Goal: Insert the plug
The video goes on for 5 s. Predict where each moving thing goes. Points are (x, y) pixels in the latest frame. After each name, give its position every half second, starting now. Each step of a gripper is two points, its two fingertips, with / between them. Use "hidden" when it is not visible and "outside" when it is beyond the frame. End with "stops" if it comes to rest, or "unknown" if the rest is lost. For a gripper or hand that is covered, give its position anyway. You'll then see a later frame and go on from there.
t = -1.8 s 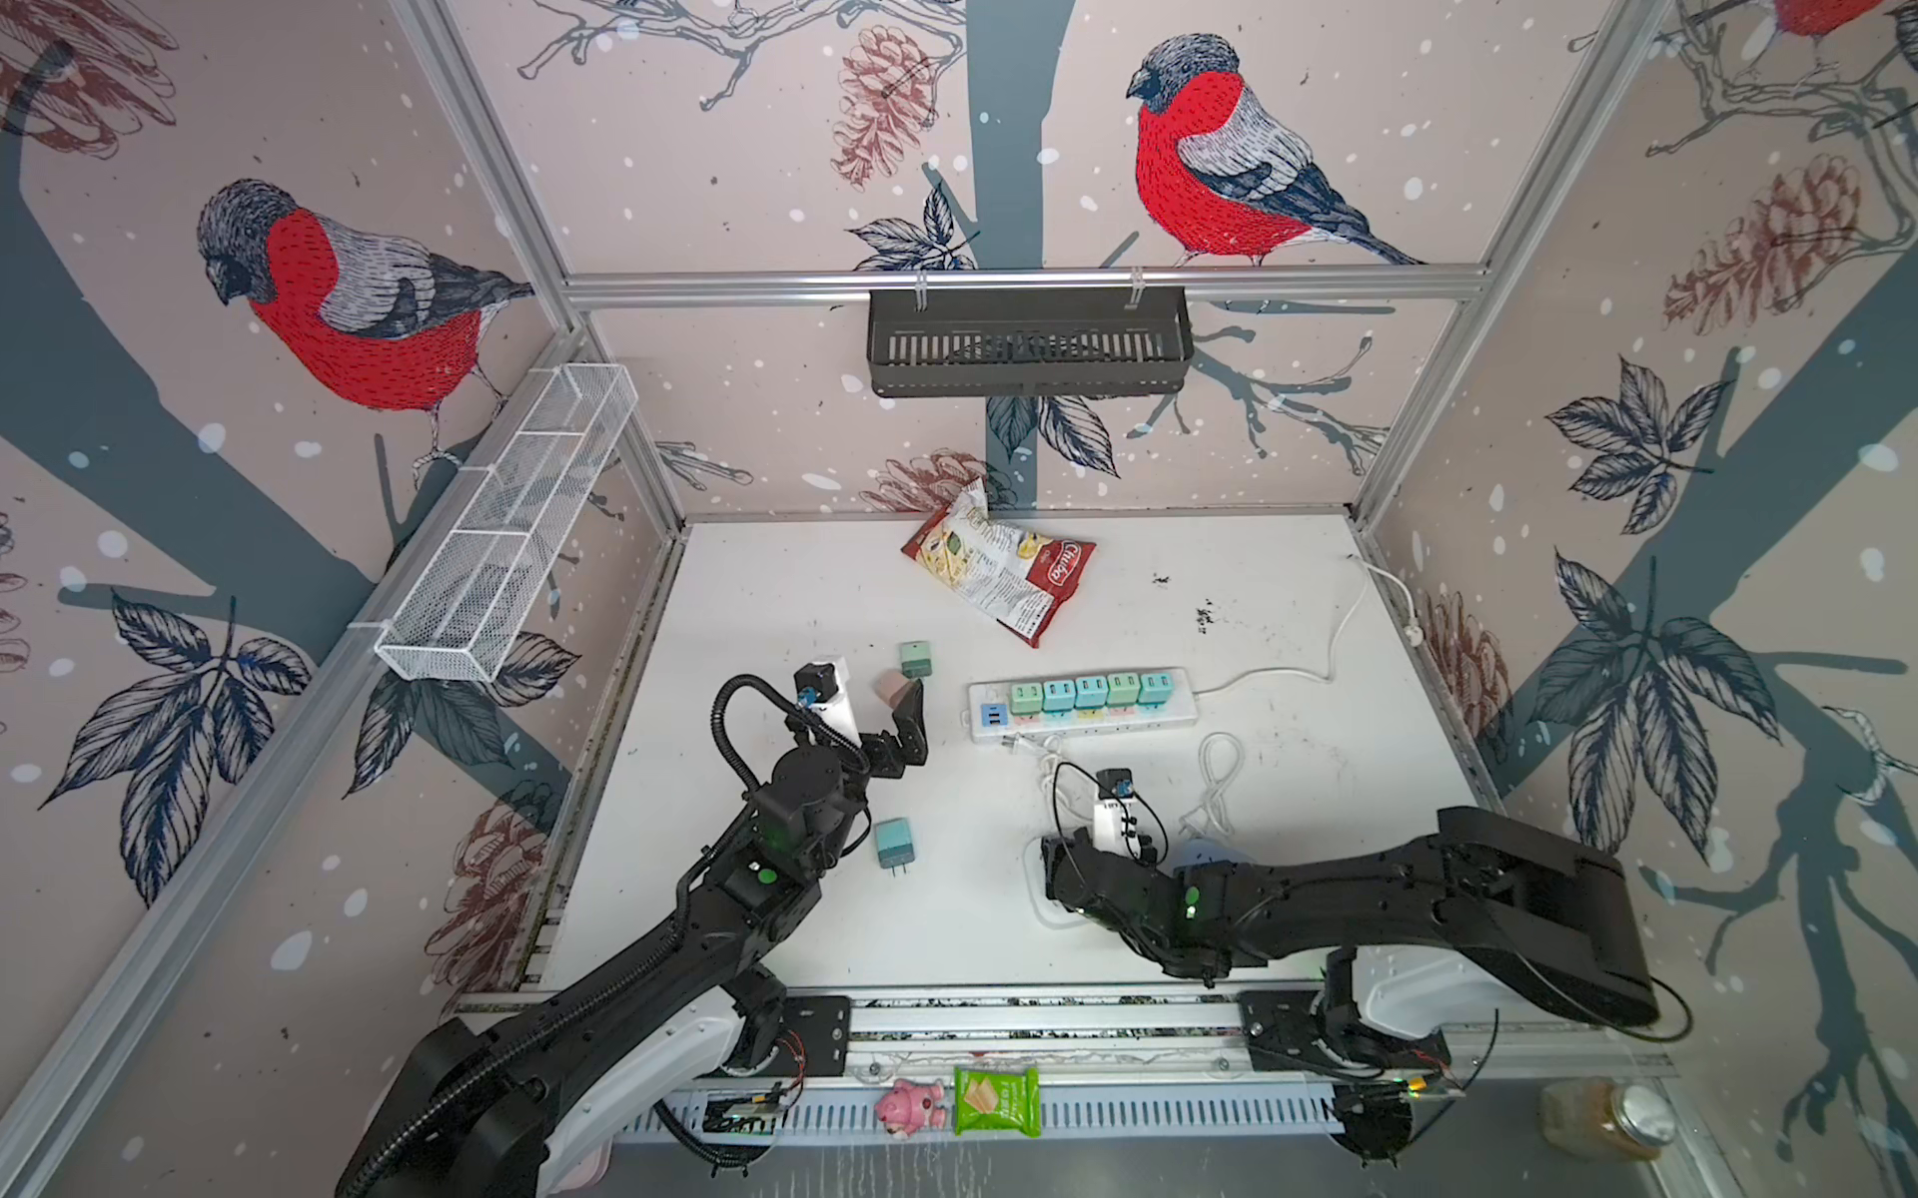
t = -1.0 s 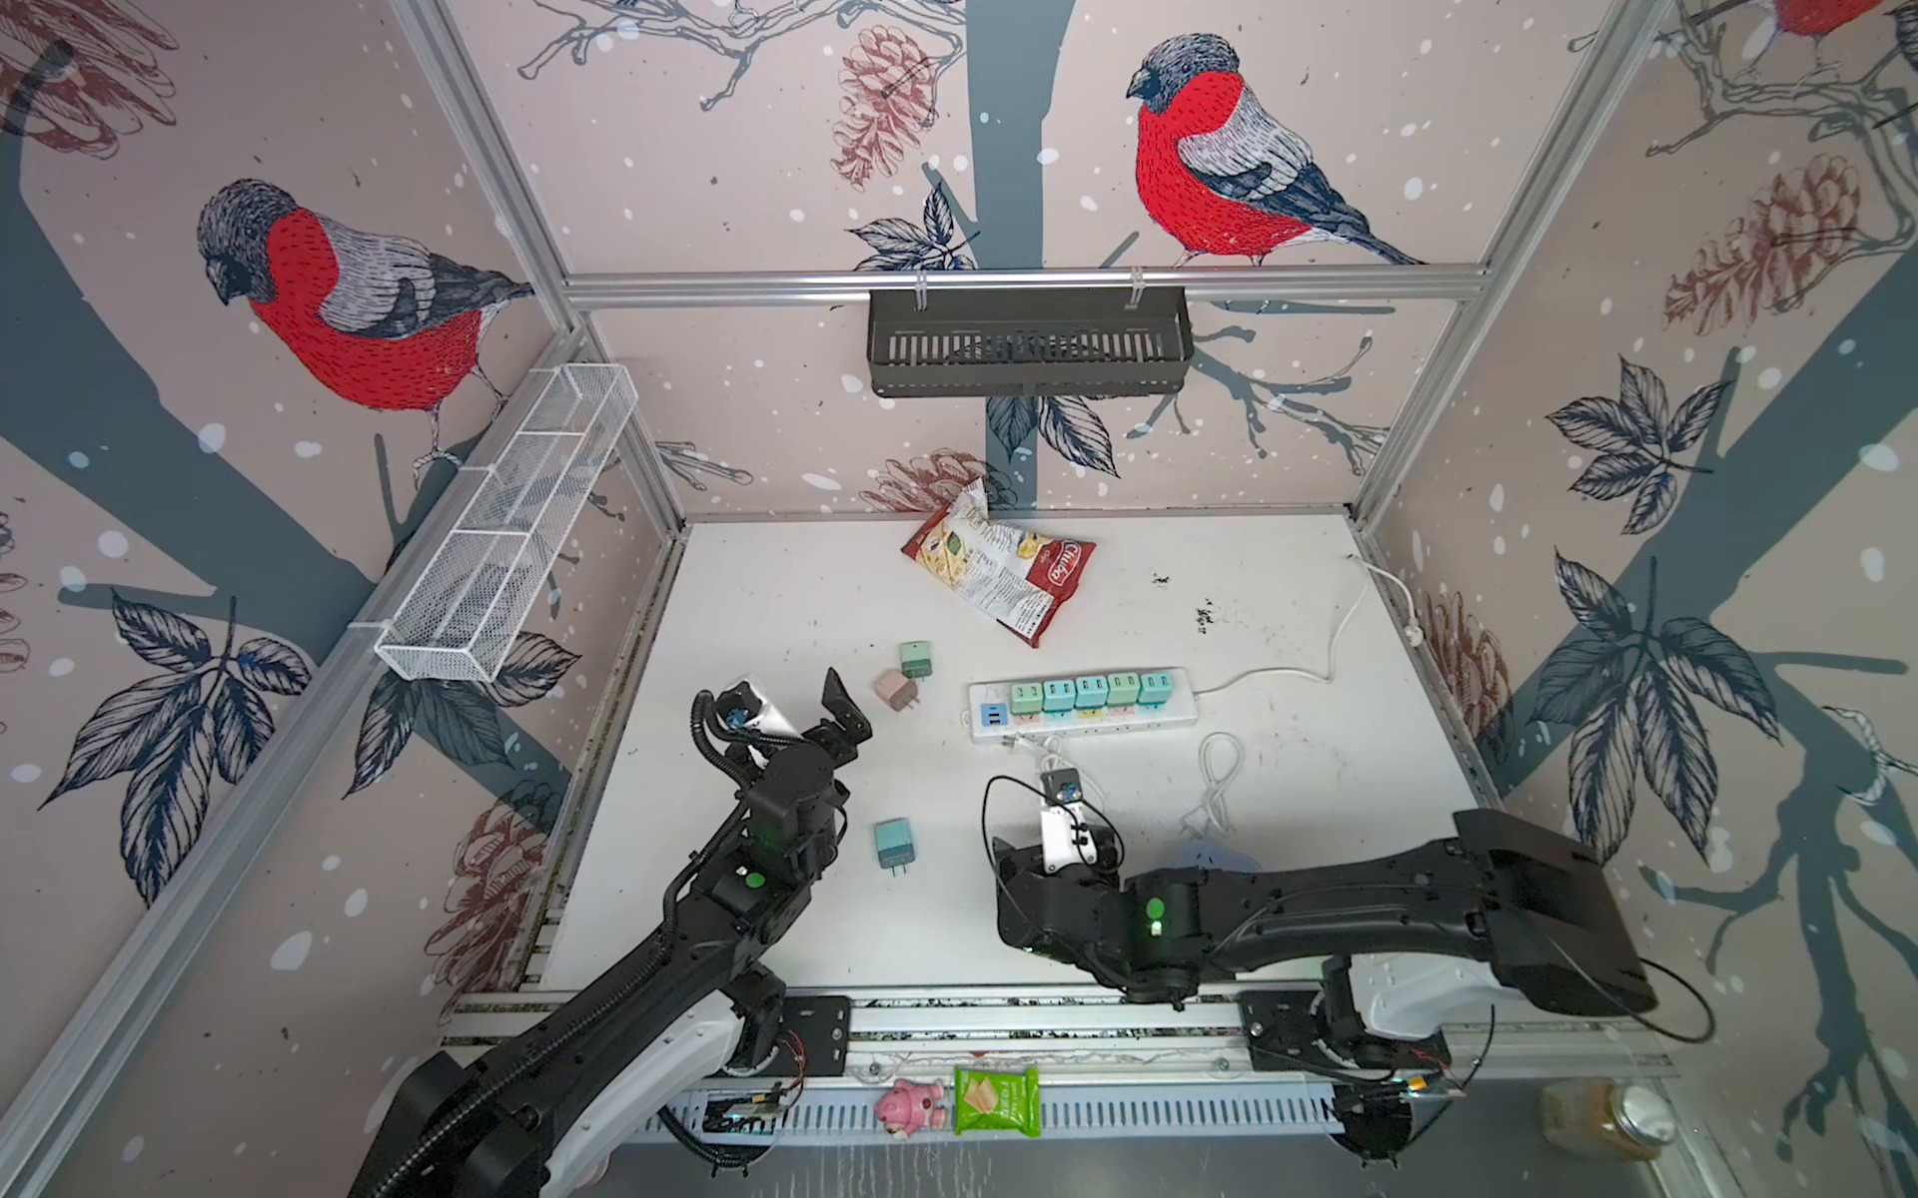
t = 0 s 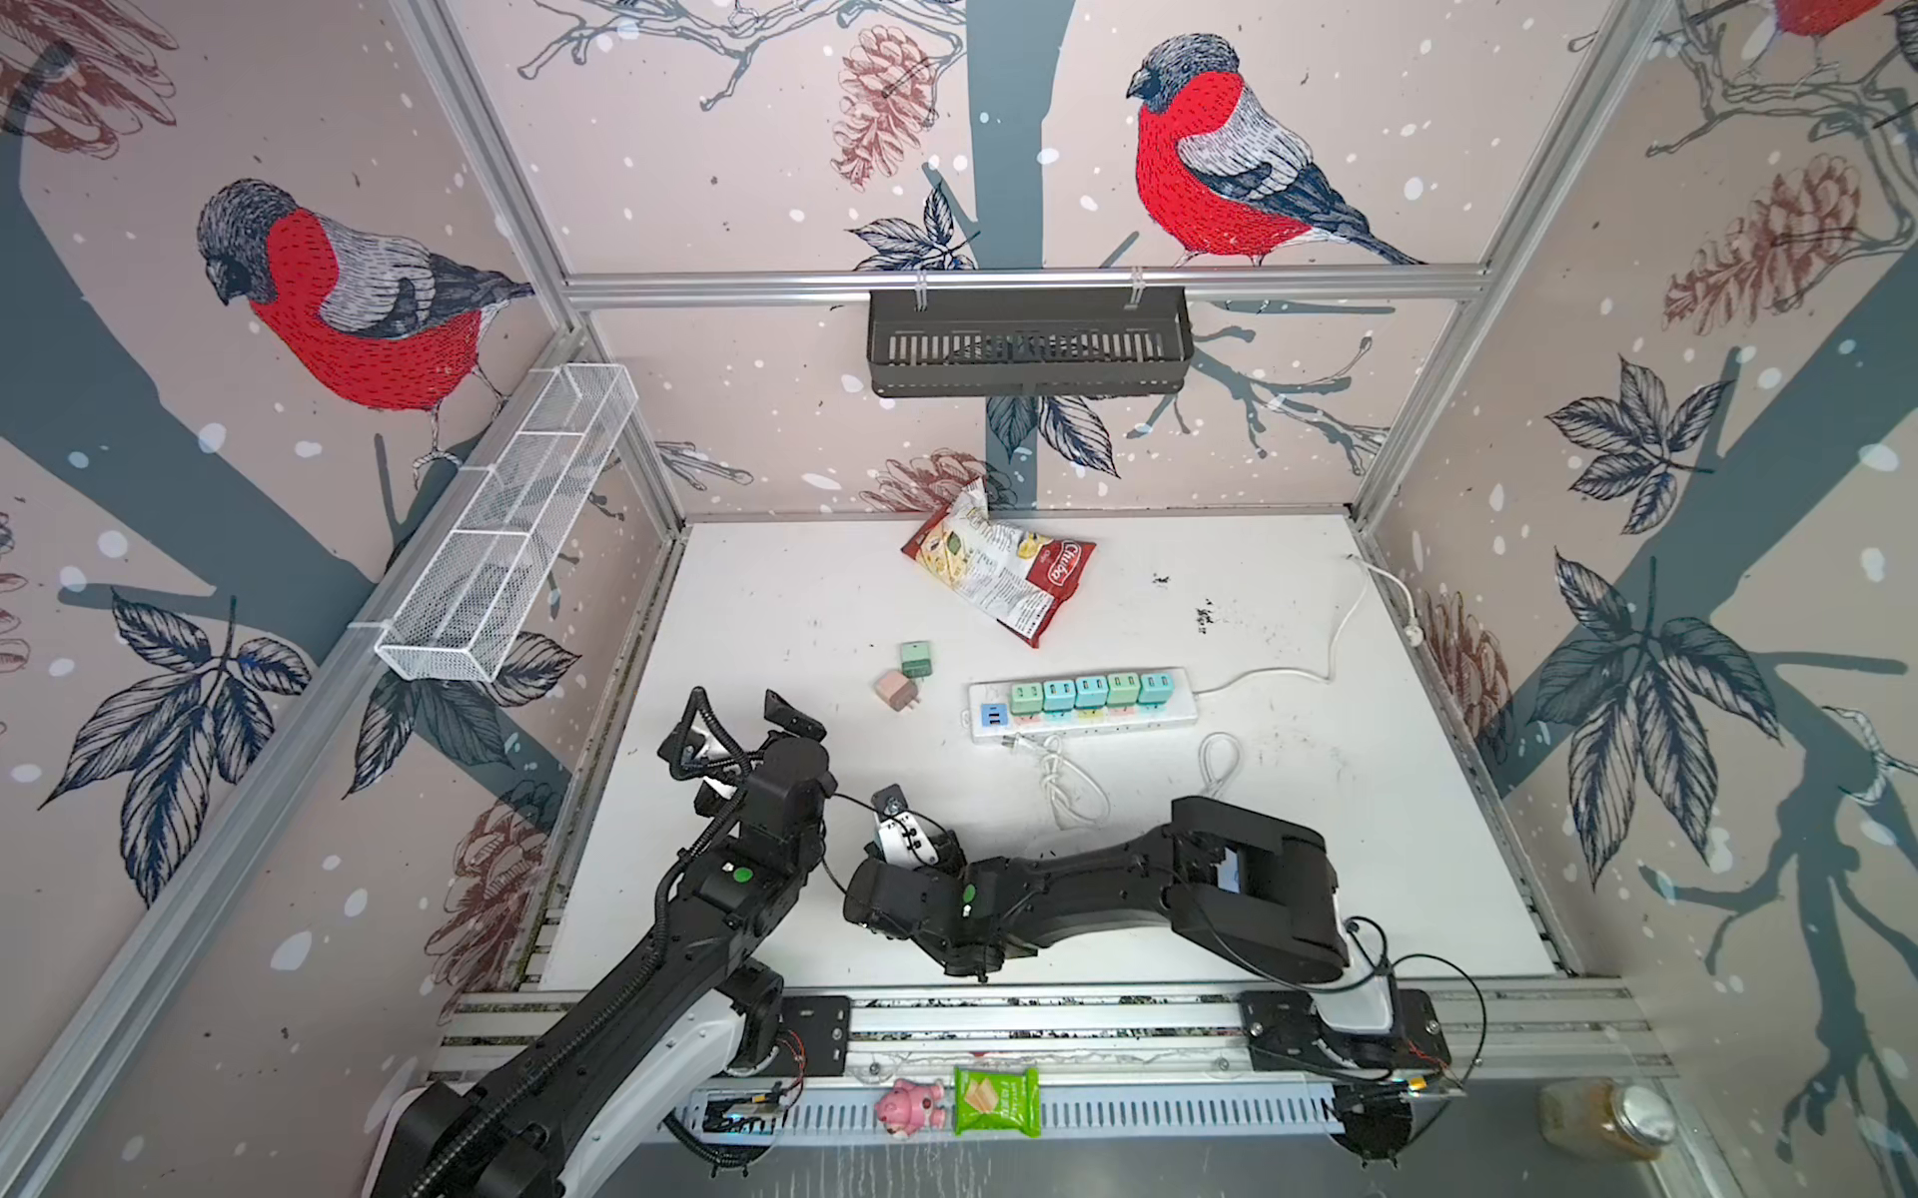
teal plug: hidden hidden hidden (1088, 686) (1142, 678) (1155, 726) (1153, 751) (1122, 779) stops
robot's left gripper: (719, 756)/(770, 695) (718, 754)/(769, 693) (729, 729)/(781, 673) (780, 685)/(843, 635) (849, 670)/(922, 661) (954, 688)/(1008, 734) (997, 704)/(1037, 760) (1016, 708)/(1051, 764) (1059, 723)/(1085, 779) (1091, 752)/(1109, 804) (1107, 768)/(1123, 812)
robot's right gripper: (865, 877)/(923, 847) (870, 853)/(899, 839) (914, 846)/(947, 830) (1038, 726)/(1075, 717) (1130, 675)/(1165, 661) (1146, 745)/(1176, 719) (1135, 754)/(1164, 726) (1091, 793)/(1112, 761) stops

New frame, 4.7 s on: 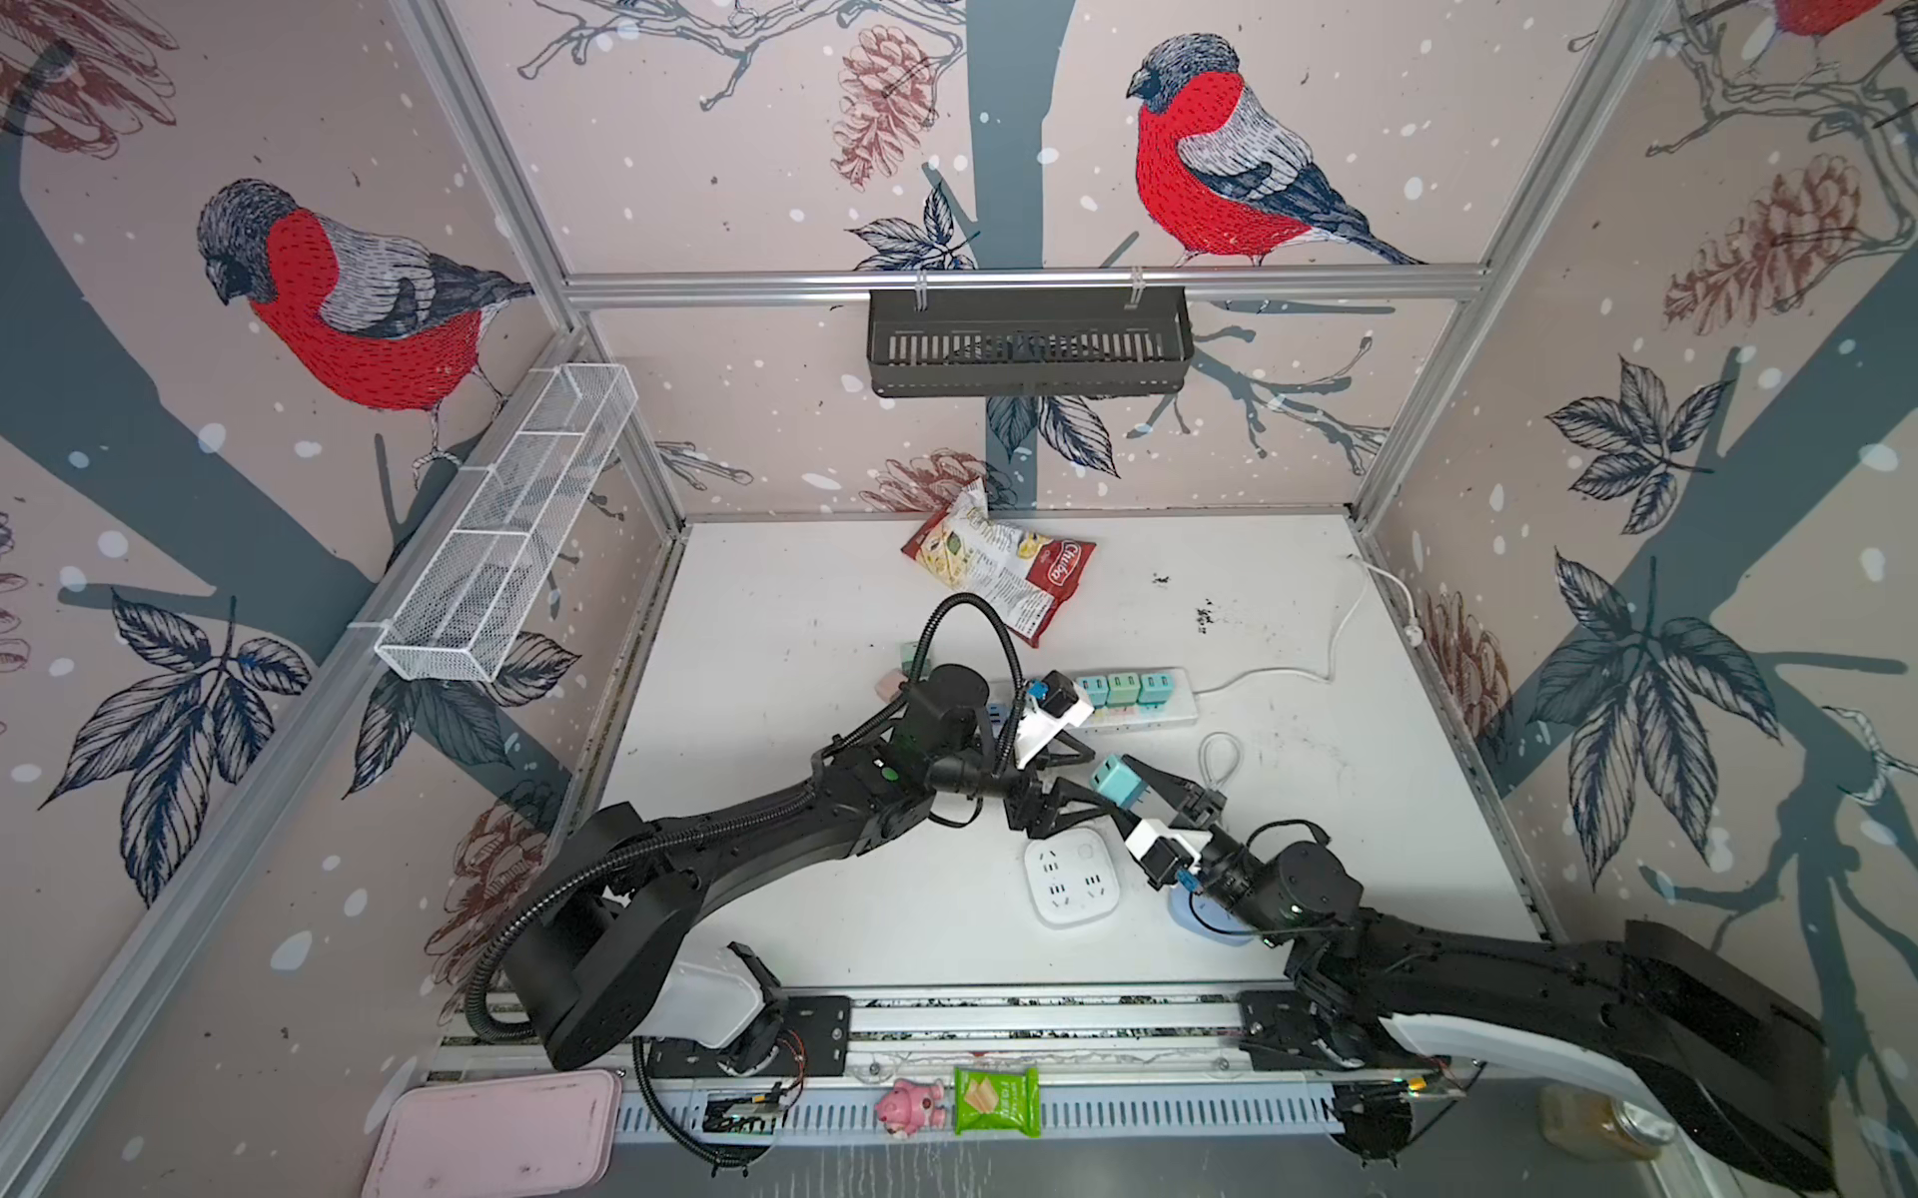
teal plug: (1118, 782) (1115, 783) (1112, 785) (1084, 778) (1019, 740) hidden hidden hidden hidden hidden hidden
robot's left gripper: (1095, 757)/(1113, 807) (1111, 774)/(1123, 810) (1116, 785)/(1122, 799) (1092, 778)/(1100, 799) (1002, 721)/(1018, 740) (976, 701)/(994, 721) (987, 758)/(1003, 778) (1025, 815)/(1038, 838) (1089, 841)/(1099, 866) (1096, 852)/(1105, 877) (1098, 870)/(1105, 895)
robot's right gripper: (1099, 791)/(1122, 760) (1088, 800)/(1110, 768) (1089, 798)/(1110, 767) (1079, 811)/(1107, 765) (1094, 819)/(1151, 742) (1141, 768)/(1214, 704) (1149, 768)/(1220, 706) (1196, 715)/(1279, 681) (1236, 685)/(1319, 682) stops

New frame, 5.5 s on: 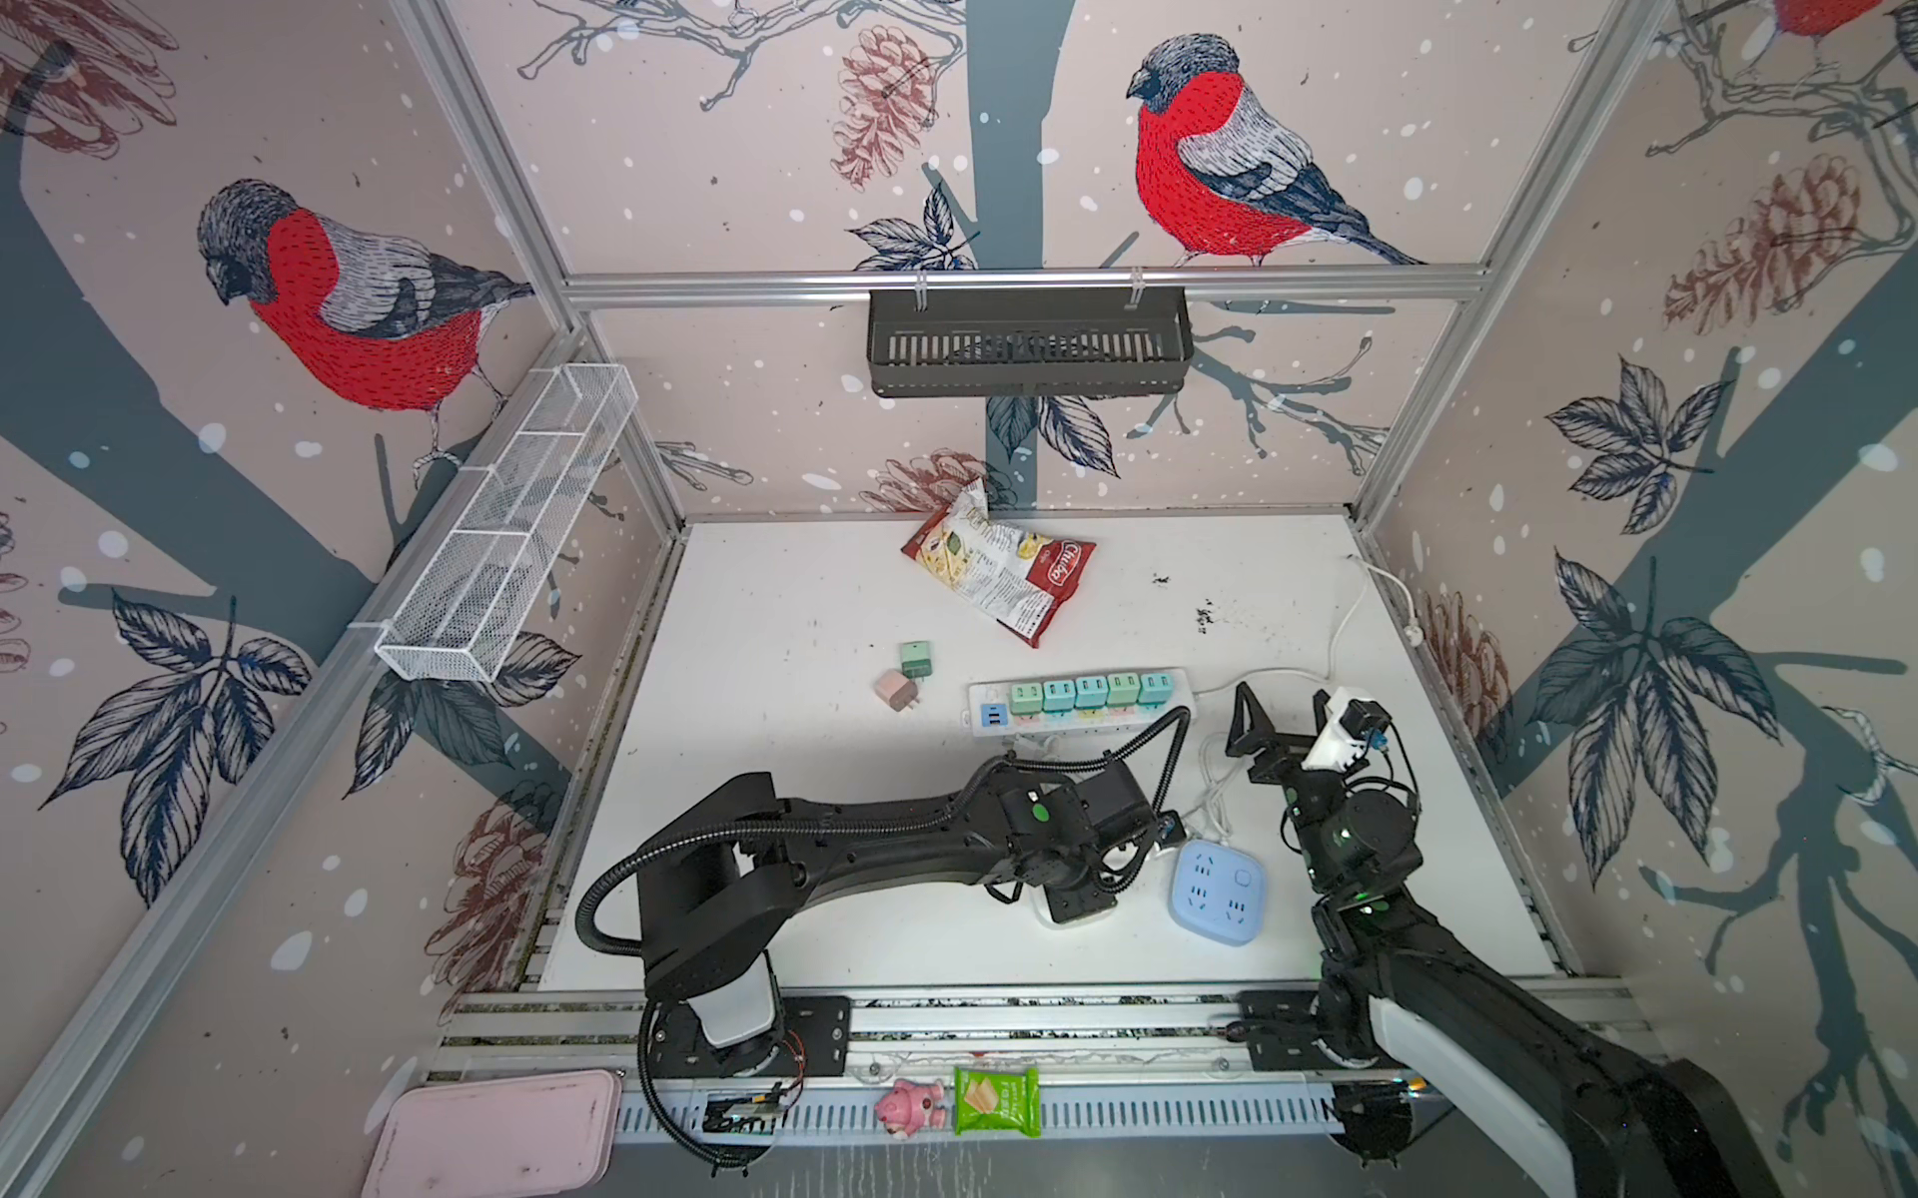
robot's left gripper: (1090, 867)/(1098, 892) (1092, 867)/(1099, 892) (1088, 864)/(1095, 888) (1091, 865)/(1099, 888) (1076, 776)/(1110, 860) (836, 644)/(923, 653) (744, 702)/(807, 646) (764, 694)/(826, 648) (739, 722)/(793, 666) (706, 753)/(746, 685) (706, 757)/(744, 689)
robot's right gripper: (1242, 686)/(1315, 693) (1244, 685)/(1317, 692) (1245, 684)/(1318, 692) (1250, 682)/(1321, 690) (1261, 675)/(1330, 694) (1246, 642)/(1301, 672) (1227, 641)/(1284, 665) (1078, 647)/(1144, 643) (919, 642)/(982, 629) (890, 633)/(950, 619) (884, 649)/(940, 634)

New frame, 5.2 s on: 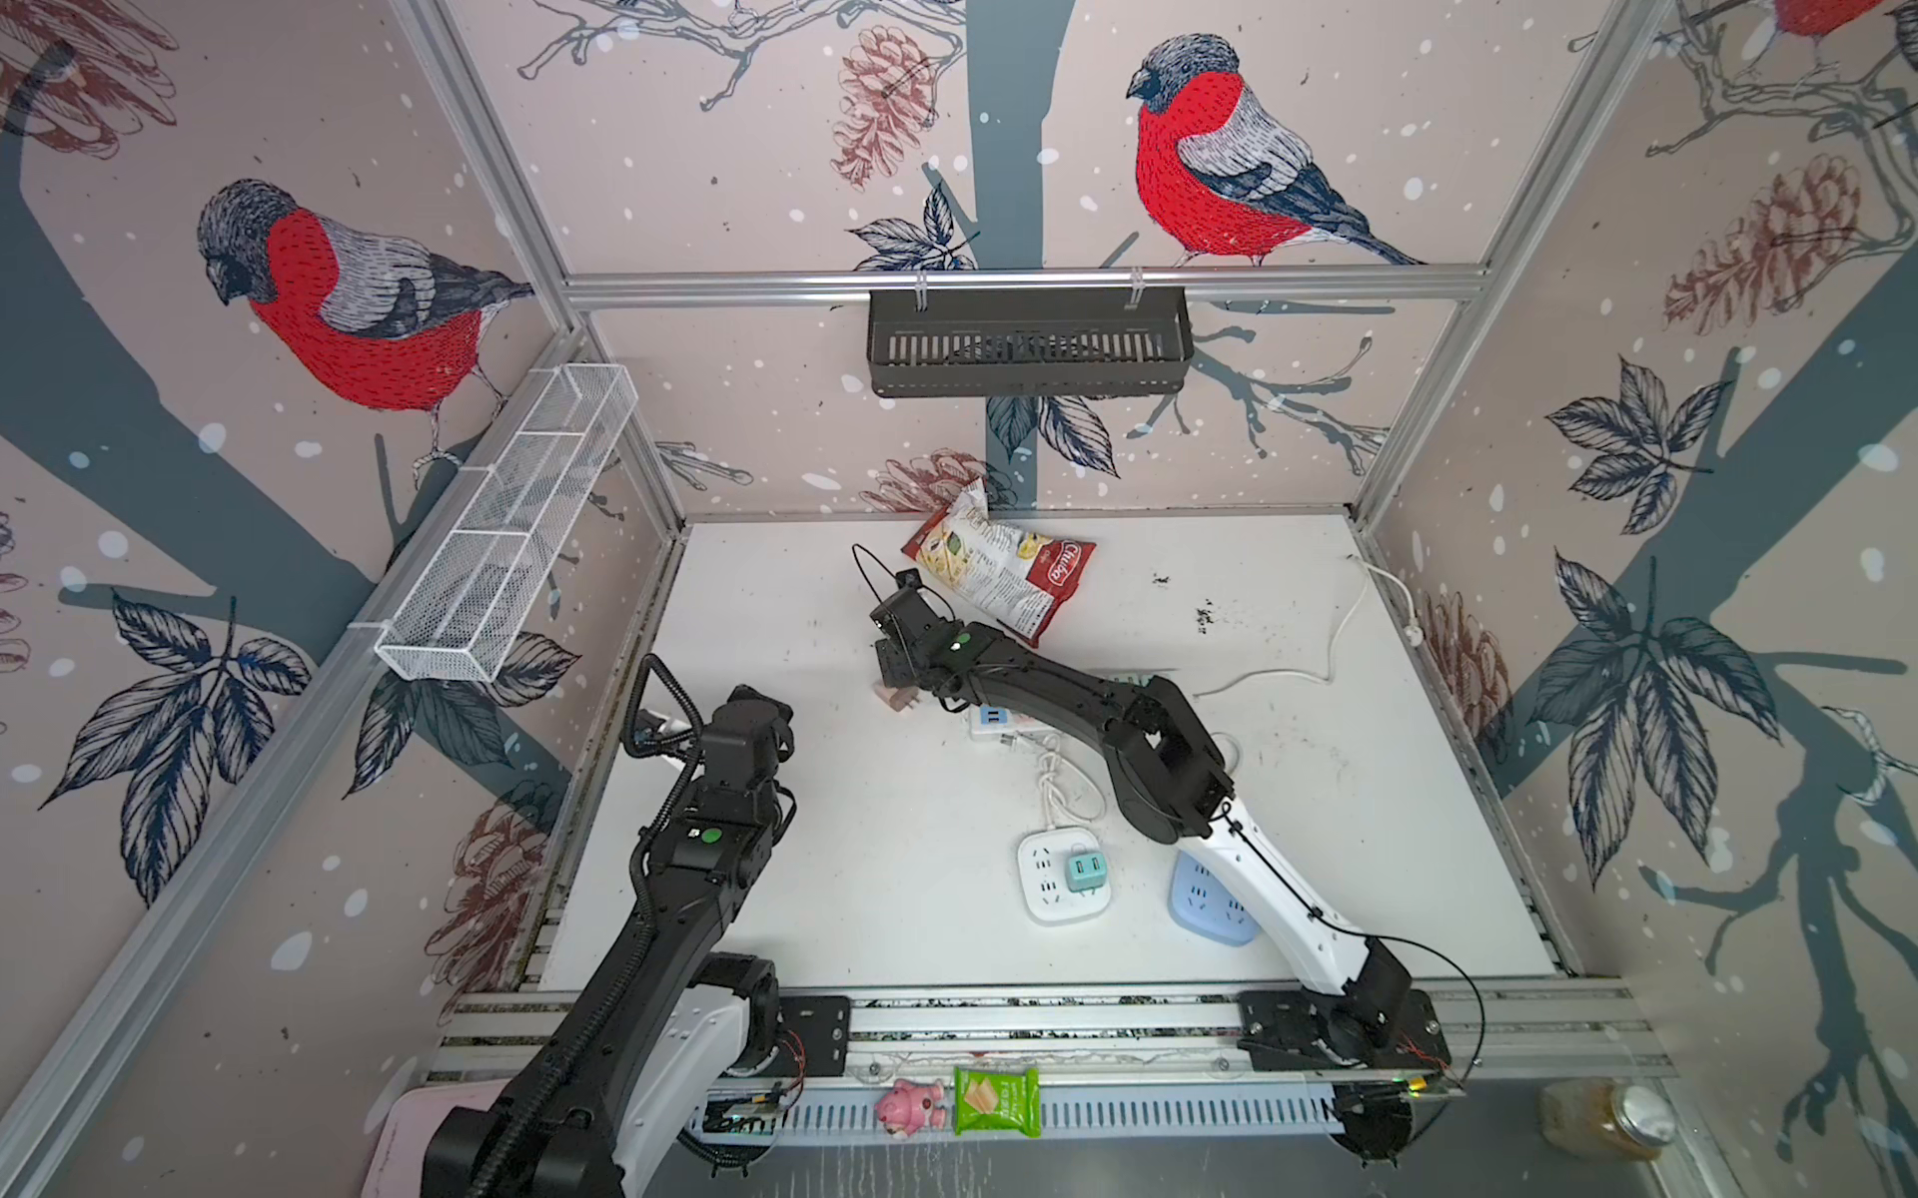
green plug: hidden hidden hidden hidden hidden hidden (1130, 726) (1130, 738) (1135, 748) (1139, 761) (1135, 776)
robot's left gripper: (707, 757)/(745, 689) (708, 753)/(747, 687) (709, 752)/(748, 686) (742, 724)/(790, 672) (802, 685)/(857, 669) (868, 673)/(923, 685) (917, 673)/(967, 700) (965, 675)/(1010, 712) (1023, 693)/(1062, 739) (1064, 711)/(1096, 764) (1099, 730)/(1127, 782)
robot's right gripper: (886, 654)/(938, 639) (891, 657)/(928, 647) (896, 657)/(923, 649) (902, 640)/(931, 632) (980, 567)/(1016, 559) (1135, 661)/(1170, 646) (1105, 734)/(1133, 704) (1106, 752)/(1133, 721) (1112, 748)/(1140, 719) (1112, 762)/(1139, 732) (1105, 782)/(1130, 750)

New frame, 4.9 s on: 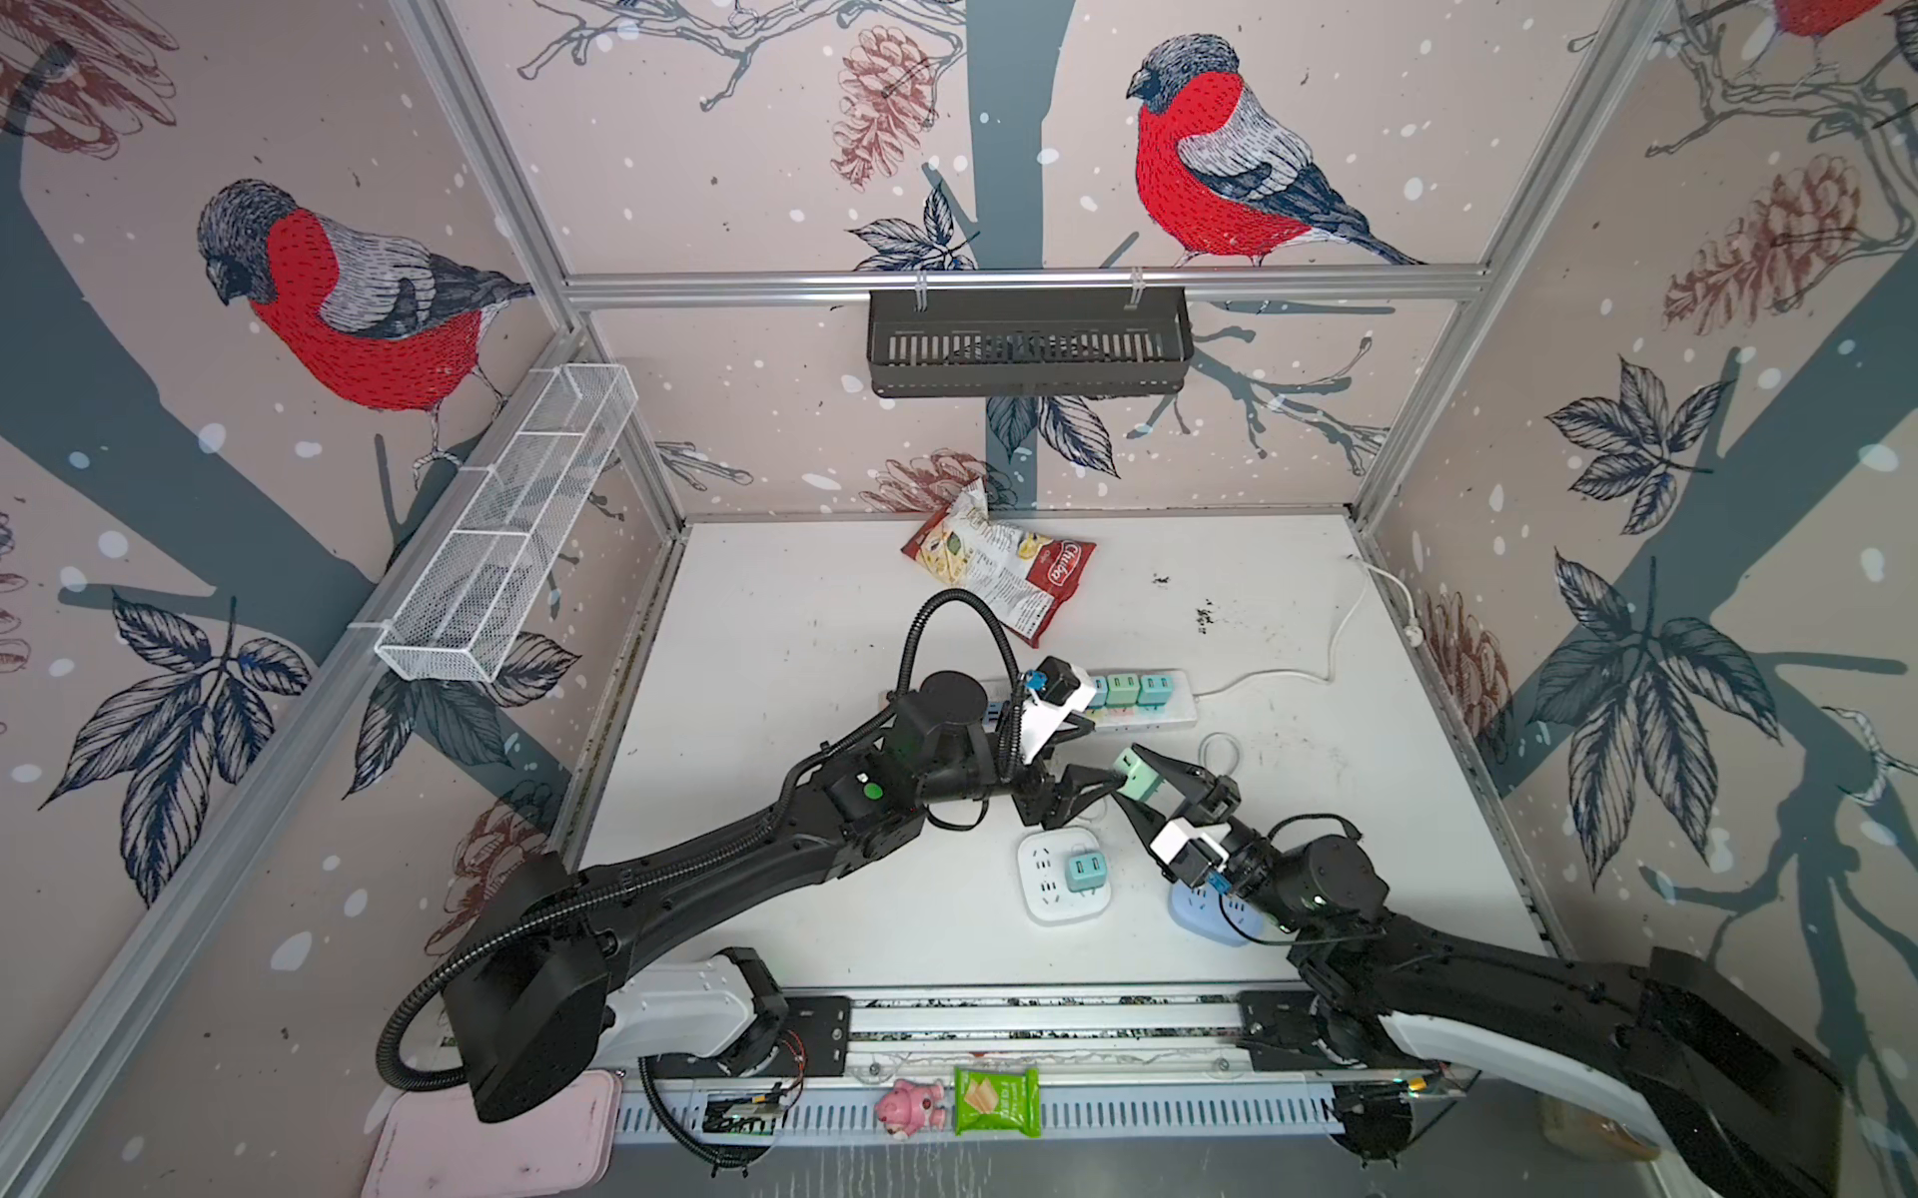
robot's left gripper: (1095, 727)/(1124, 779) (1113, 742)/(1139, 789) (1140, 765)/(1160, 803) (1136, 771)/(1148, 797) (1070, 736)/(1086, 758) (1000, 709)/(1018, 729) (1020, 790)/(1033, 814) (1040, 859)/(1049, 885) (1059, 866)/(1065, 893) stops
robot's right gripper: (1106, 781)/(1131, 748) (1096, 789)/(1118, 756) (1091, 791)/(1112, 758) (1085, 801)/(1106, 763) (1082, 826)/(1130, 746) (1134, 759)/(1207, 695) (1169, 713)/(1250, 666) (1226, 682)/(1310, 666) (1249, 671)/(1330, 668) (1263, 667)/(1344, 670) (1279, 663)/(1358, 674)

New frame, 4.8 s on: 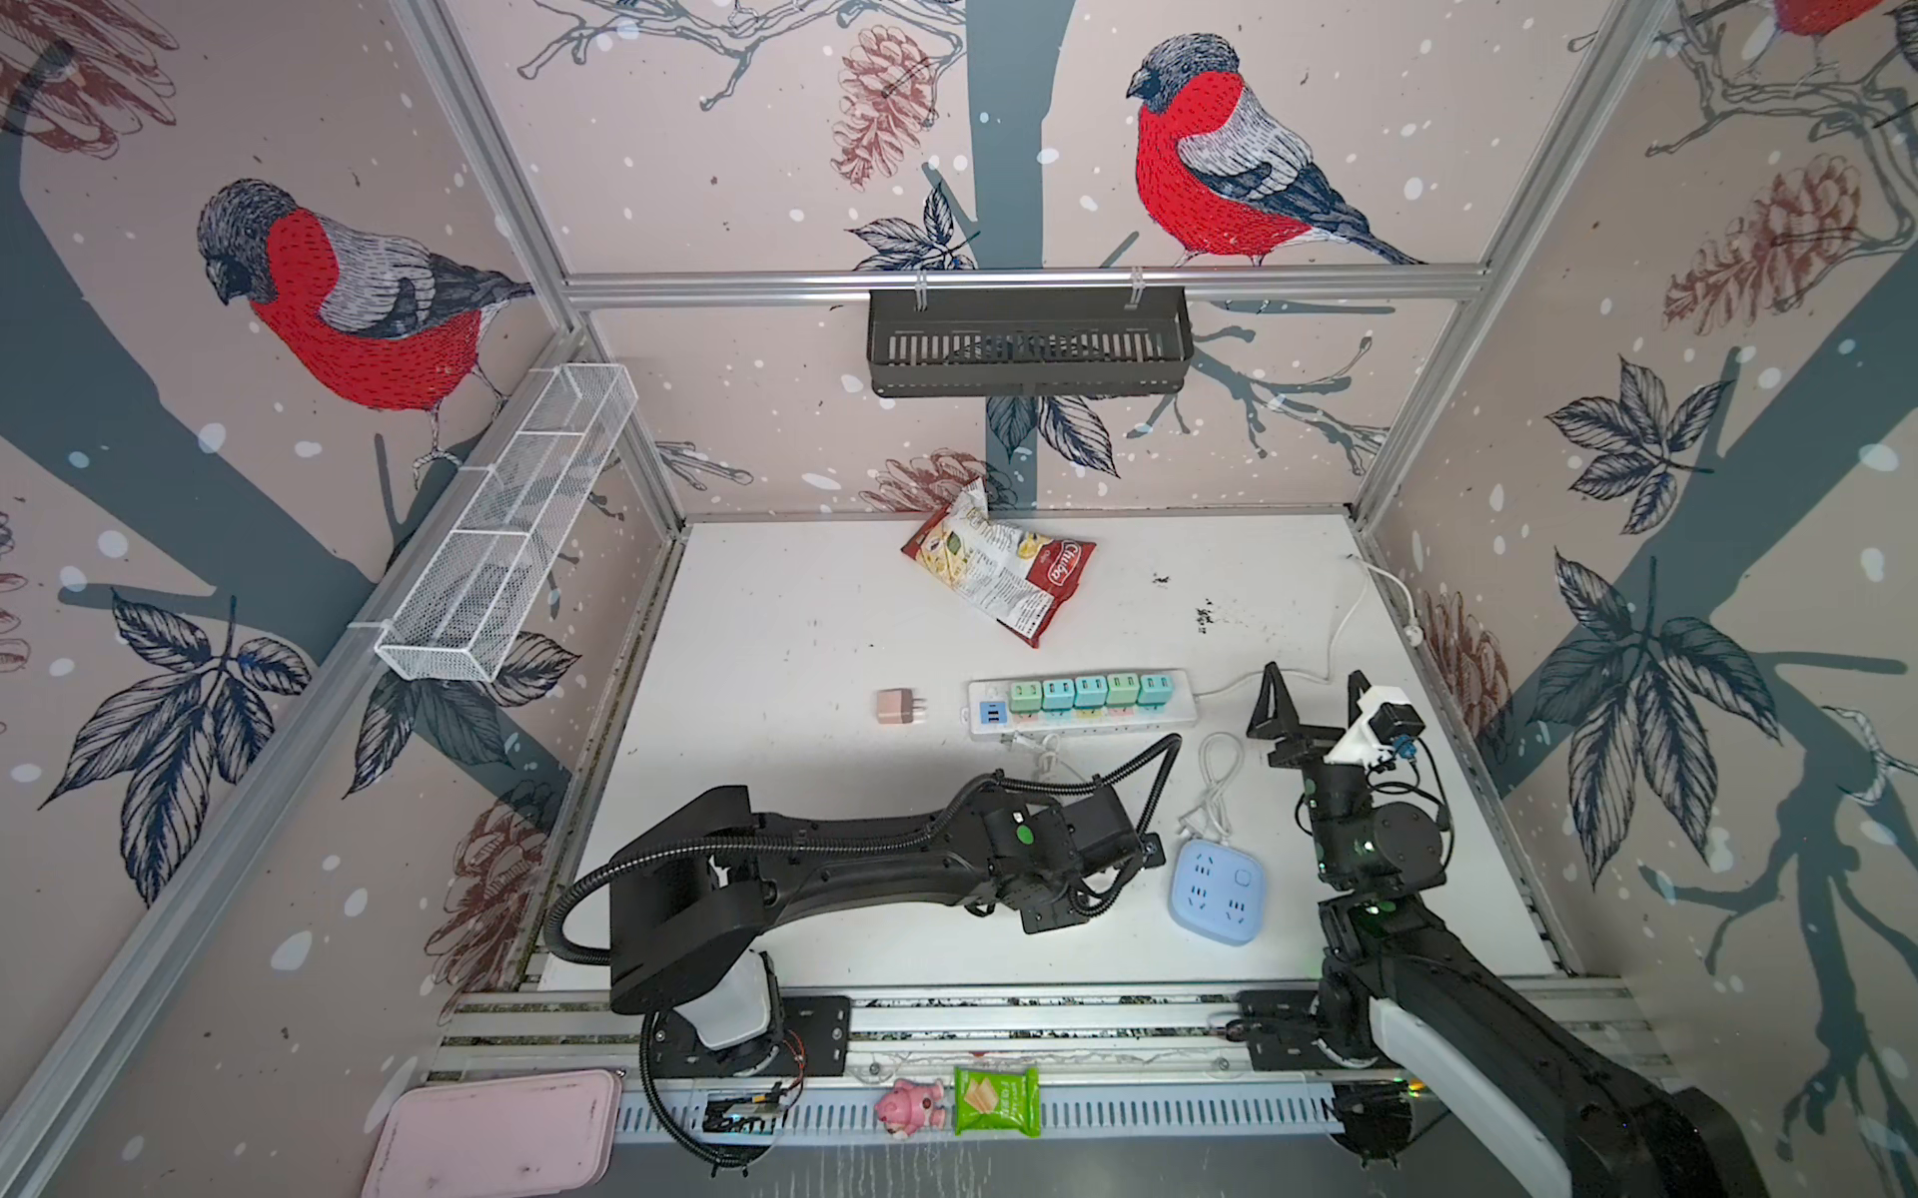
robot's left gripper: (1061, 866)/(1066, 893) (1060, 864)/(1065, 890) (1005, 823)/(1018, 846) (964, 759)/(984, 771) (936, 802)/(956, 802) (947, 821)/(966, 819) (914, 779)/(969, 770) (765, 796)/(837, 760) stops
robot's right gripper: (1271, 665)/(1351, 673) (1291, 661)/(1368, 677) (1218, 671)/(1295, 657) (1138, 707)/(1209, 658) (1096, 745)/(1155, 677) (1079, 761)/(1132, 686) (1020, 825)/(1047, 738) (963, 865)/(974, 791) (913, 841)/(921, 790) (935, 845)/(945, 792) (940, 839)/(953, 791)

